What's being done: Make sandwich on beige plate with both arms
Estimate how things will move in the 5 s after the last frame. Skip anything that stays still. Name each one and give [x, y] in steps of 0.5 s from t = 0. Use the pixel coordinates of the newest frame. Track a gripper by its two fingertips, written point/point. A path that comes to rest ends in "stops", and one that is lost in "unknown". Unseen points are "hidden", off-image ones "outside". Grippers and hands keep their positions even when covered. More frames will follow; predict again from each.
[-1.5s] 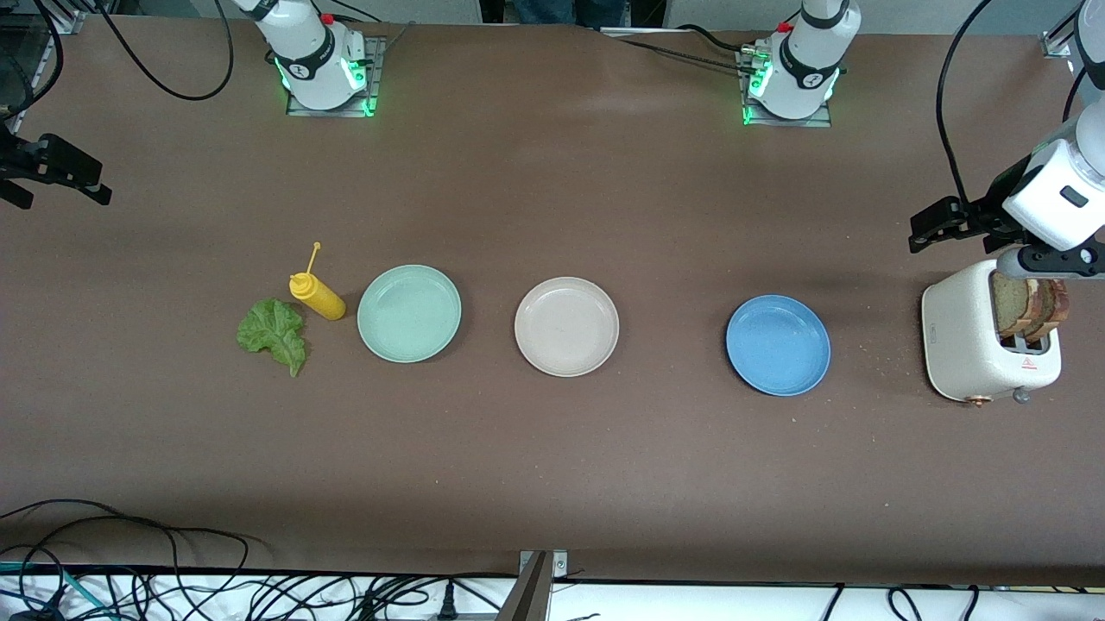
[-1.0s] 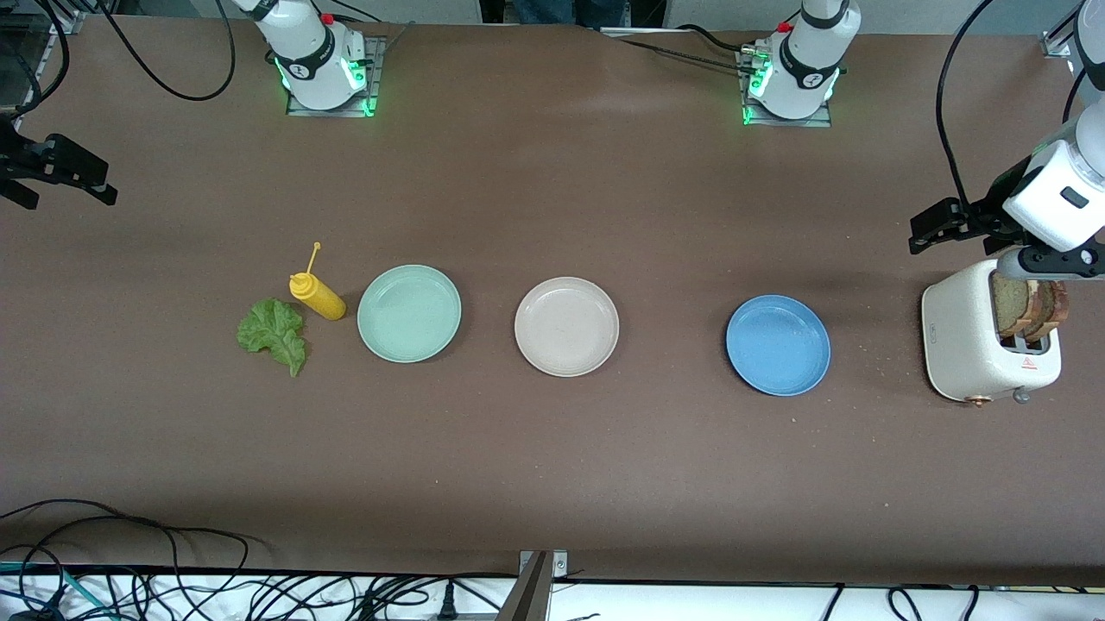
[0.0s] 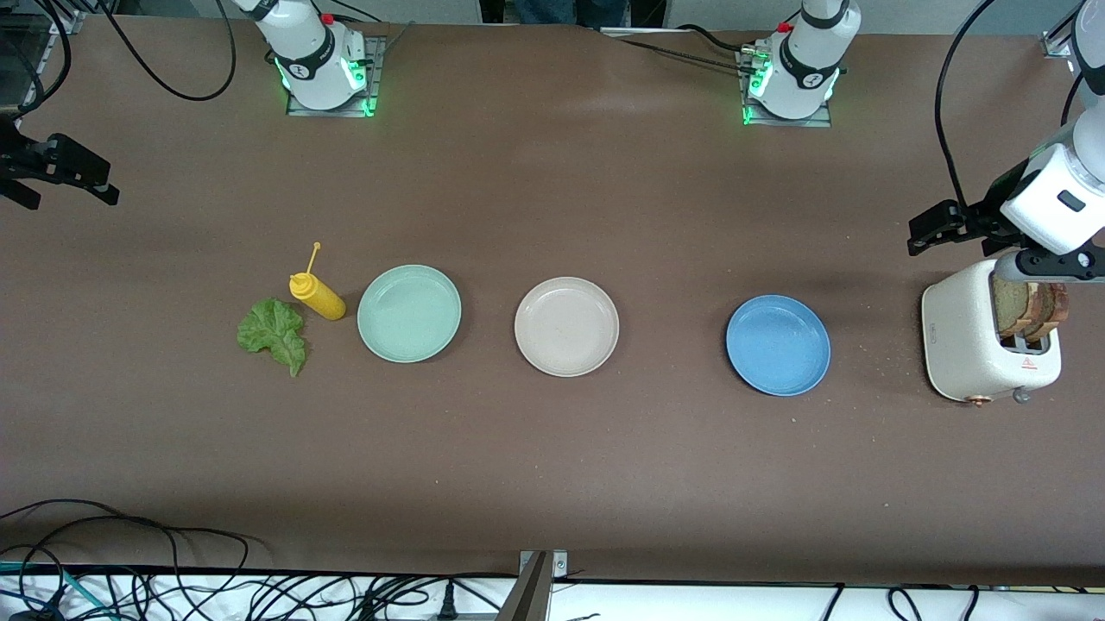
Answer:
robot's left gripper: [912, 248]/[981, 248] [912, 248]/[981, 249] [913, 251]/[982, 252] [912, 253]/[981, 253] [912, 255]/[981, 255] [913, 256]/[982, 256] [911, 258]/[980, 258] [913, 258]/[982, 258] [913, 258]/[982, 258] [912, 258]/[981, 258] [932, 259]/[1002, 259]

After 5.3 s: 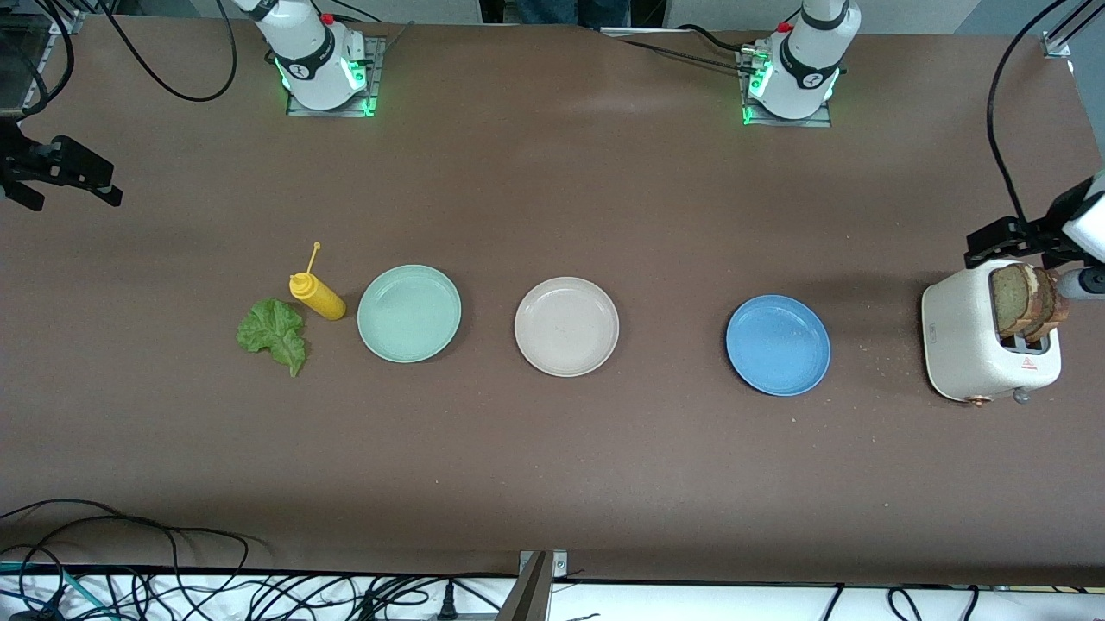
robot's left gripper: [967, 260]/[1040, 261] [986, 269]/[1057, 271] [988, 275]/[1059, 278] [942, 277]/[1009, 285] [940, 277]/[1008, 286] [946, 278]/[1015, 287] [946, 278]/[1015, 287] [947, 278]/[1016, 287] [950, 278]/[1020, 287] [956, 279]/[1025, 286] [973, 280]/[1043, 285]
robot's right gripper: [43, 204]/[116, 200] [44, 204]/[116, 200] [45, 204]/[118, 200] [47, 203]/[119, 198] [48, 202]/[120, 197] [48, 202]/[120, 197] [51, 200]/[123, 196] [53, 200]/[124, 196] [53, 200]/[124, 196] [53, 200]/[125, 196] [68, 200]/[139, 194]

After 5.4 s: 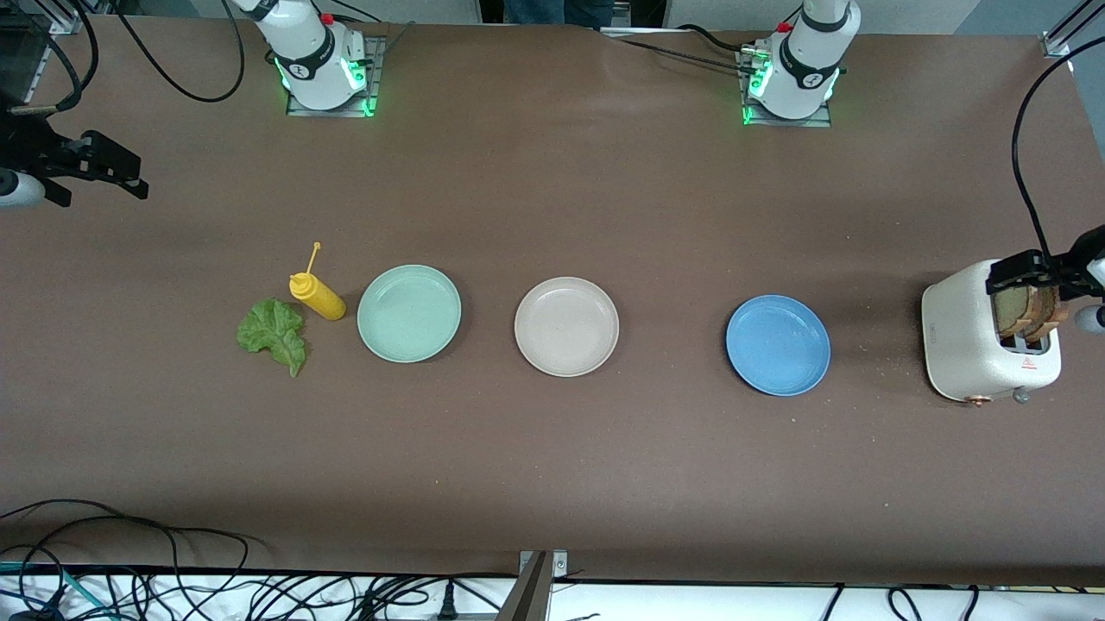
light brown bread slice: [1014, 305] [1014, 305] [1014, 305] [1014, 305] [1014, 305] [1016, 305] [1019, 304] [1022, 303] [1006, 302] [930, 296] [812, 278]
robot's left gripper: [991, 286]/[1060, 292] [999, 301]/[1065, 306] [1001, 305]/[1065, 310] [990, 307]/[1050, 312] [986, 294]/[1042, 300] [1006, 291]/[1031, 294] [1015, 292]/[1023, 294] [1039, 292]/[1045, 293] [1037, 289]/[1043, 291] [967, 287]/[973, 289] [881, 280]/[886, 283]

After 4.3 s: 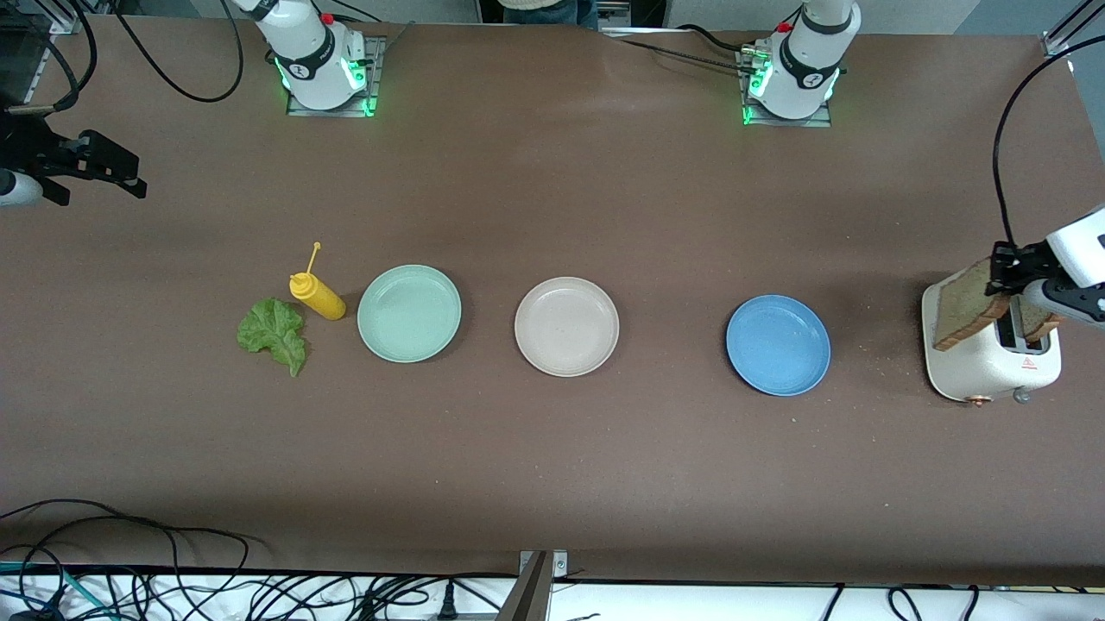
light brown bread slice: [970, 302] [852, 284] [733, 267] [627, 265] [574, 279] [563, 299] [556, 310] [554, 312] [561, 316] [566, 320] [568, 323]
robot's left gripper: [990, 289]/[996, 291] [919, 284]/[924, 287] [763, 265]/[766, 267] [645, 263]/[648, 265] [584, 278]/[588, 279] [576, 295]/[579, 295] [567, 306]/[571, 306] [566, 306]/[569, 307] [559, 306]/[580, 307] [561, 313]/[597, 317] [575, 326]/[613, 332]

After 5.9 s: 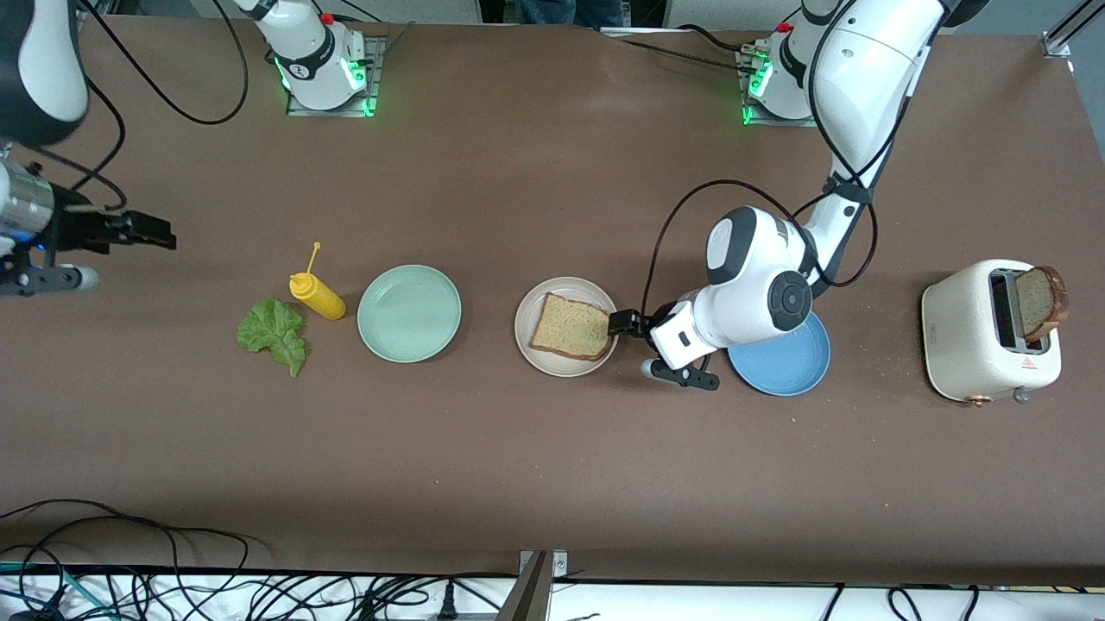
green lettuce leaf: [273, 333] [273, 333] [273, 333] [269, 335] [266, 338] [264, 339] [298, 331] [331, 323] [399, 319] [505, 323] [553, 327]
robot's left gripper: [611, 328]/[652, 340] [663, 324]/[707, 339] [730, 323]/[779, 337] [812, 337]/[866, 345] [850, 335]/[909, 343] [868, 329]/[931, 336] [873, 330]/[936, 336] [877, 330]/[941, 336] stops
robot's right gripper: [110, 249]/[171, 245] [155, 306]/[210, 302] [212, 349]/[259, 334] [245, 352]/[278, 335] [262, 344]/[265, 342] [246, 352]/[247, 351] [208, 346]/[210, 345] [266, 335]/[268, 335] [385, 325]/[387, 325] [490, 328]/[492, 329] [537, 325]/[538, 326]

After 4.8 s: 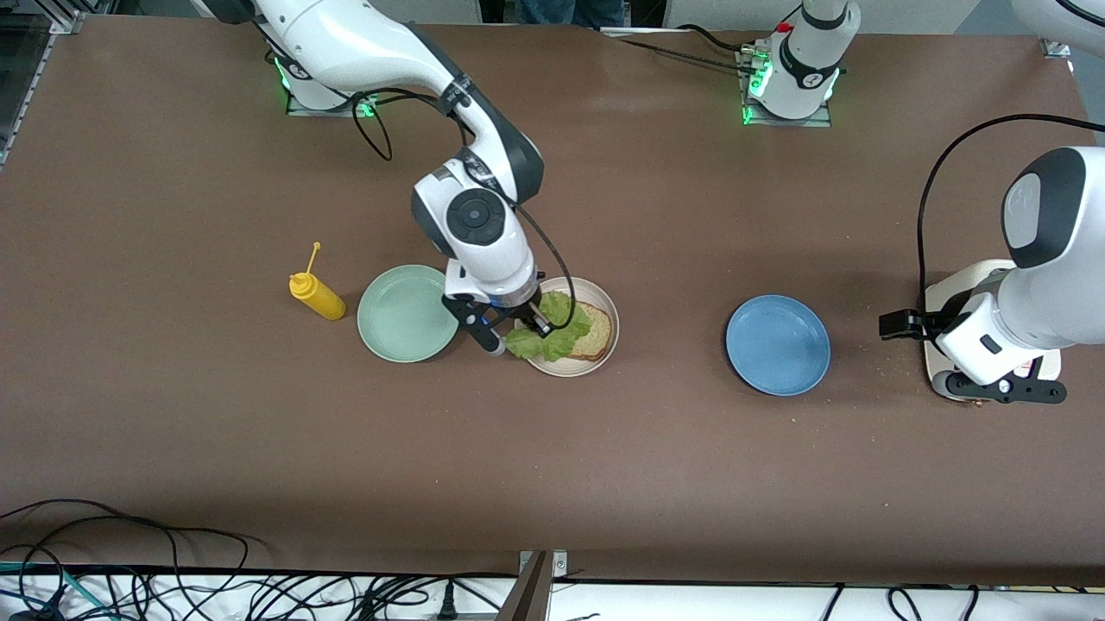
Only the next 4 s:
robot's left gripper: [886, 331]/[949, 336] [885, 331]/[949, 336] [885, 331]/[949, 336] [885, 331]/[949, 336] [885, 331]/[948, 336] [885, 331]/[948, 336] [895, 329]/[960, 333] [899, 303]/[966, 308] [909, 277]/[980, 282]
robot's right gripper: [531, 327]/[532, 328] [538, 324]/[542, 328] [517, 312]/[541, 339] [435, 313]/[479, 340] [322, 303]/[379, 315] [229, 283]/[292, 281] [189, 281]/[246, 266] [179, 286]/[221, 261] [205, 308]/[230, 273]

